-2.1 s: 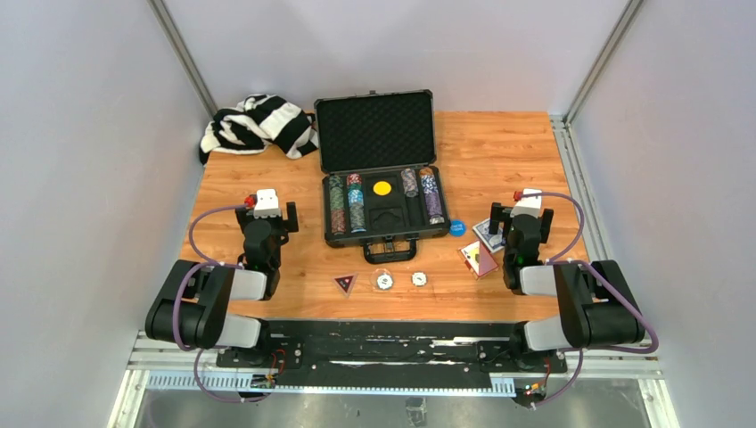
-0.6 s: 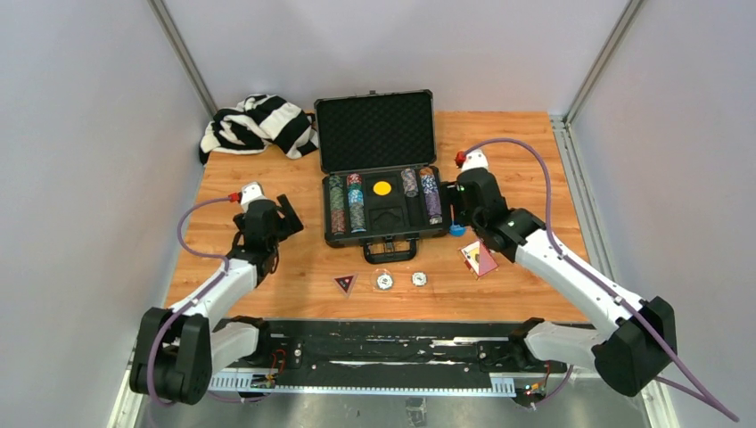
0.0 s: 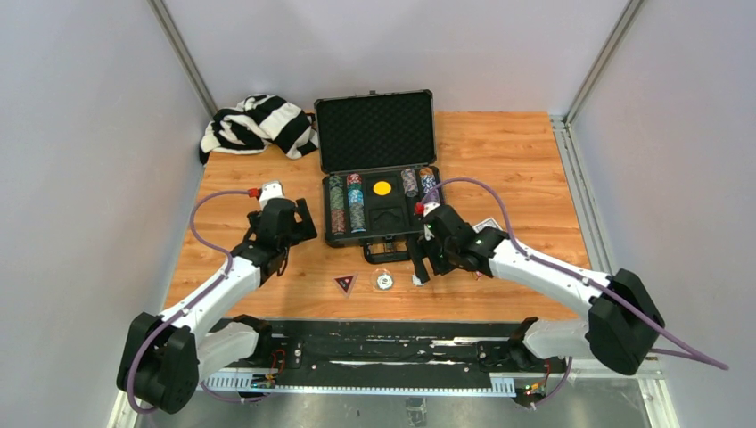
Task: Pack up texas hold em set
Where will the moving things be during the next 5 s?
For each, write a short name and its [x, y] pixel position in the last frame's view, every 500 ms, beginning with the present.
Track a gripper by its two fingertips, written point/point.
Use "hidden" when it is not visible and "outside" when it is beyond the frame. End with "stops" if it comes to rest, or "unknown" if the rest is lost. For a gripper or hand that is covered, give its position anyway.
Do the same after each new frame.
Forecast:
robot's left gripper: [276, 231]/[308, 222] [277, 234]/[308, 225] [277, 234]/[309, 225] [278, 236]/[310, 227] [278, 237]/[310, 228] [279, 237]/[311, 228] [283, 237]/[314, 228] [332, 236]/[358, 234] [370, 254]/[388, 252] [390, 250]/[406, 249] [400, 254]/[413, 254]
robot's right gripper: [417, 274]/[443, 261] [414, 283]/[437, 270] [416, 285]/[438, 273] [408, 282]/[429, 271] [408, 282]/[425, 273] [411, 281]/[422, 275] [408, 273]/[419, 266] [411, 257]/[422, 249] [410, 257]/[420, 247] [406, 260]/[415, 251] [404, 262]/[414, 251]

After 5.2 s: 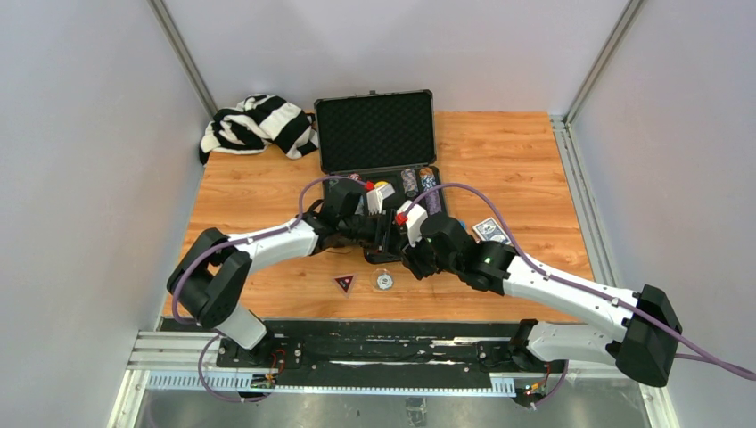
robot's left gripper: [403, 256]/[412, 256] [409, 258]/[412, 257] [411, 258]/[412, 258] [429, 227]/[429, 227] [432, 227]/[433, 227] [441, 219]/[441, 219] [442, 218]/[442, 219] [441, 216]/[442, 220] [441, 215]/[442, 221] [399, 180]/[409, 188] [330, 204]/[359, 207]
robot's right gripper: [404, 262]/[413, 251] [404, 262]/[413, 252] [405, 260]/[419, 246] [451, 236]/[477, 226] [461, 239]/[486, 231] [459, 241]/[483, 233] [458, 242]/[481, 233] [457, 242]/[480, 234] [456, 243]/[479, 234] [427, 259]/[455, 244] [389, 271]/[413, 254]

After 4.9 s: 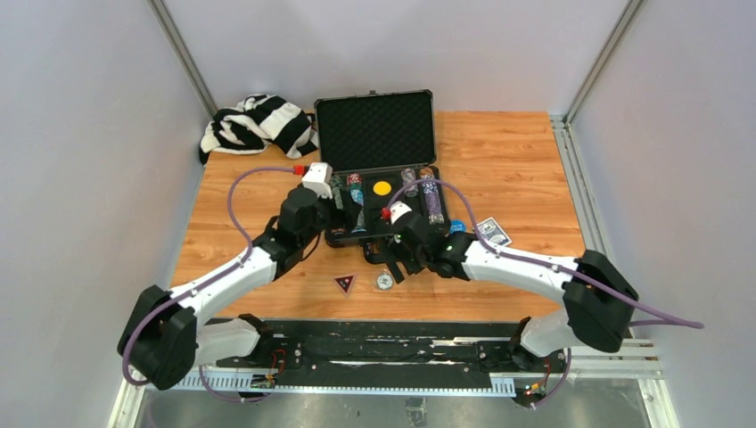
robot's left gripper: [334, 201]/[361, 204] [318, 215]/[350, 217] [319, 219]/[350, 221] stops
robot's right gripper: [391, 270]/[416, 253] [375, 283]/[397, 264] [374, 288]/[395, 269] [376, 290]/[395, 274] [379, 290]/[394, 276] [380, 289]/[393, 277] [382, 287]/[392, 278] [381, 289]/[394, 276] [372, 283]/[390, 267] stops

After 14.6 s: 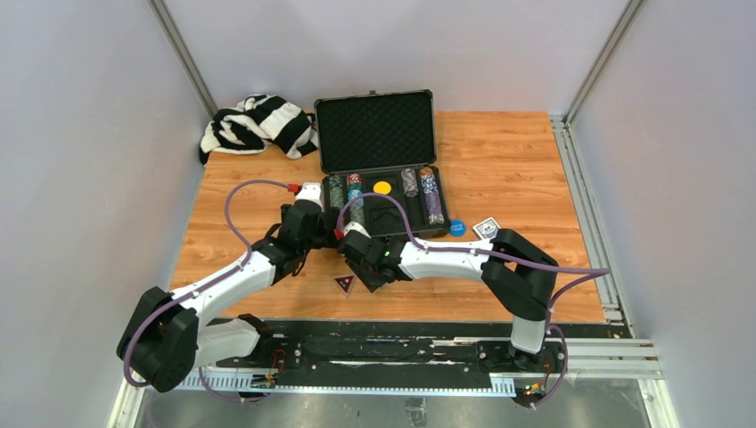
robot's right gripper: [370, 282]/[380, 273] [373, 283]/[382, 274] [372, 283]/[386, 271] [369, 283]/[383, 270] [367, 285]/[380, 272] [368, 283]/[378, 273] [369, 282]/[378, 274] [373, 286]/[385, 276] [376, 291]/[393, 277] [370, 290]/[390, 273] [376, 281]/[396, 271]

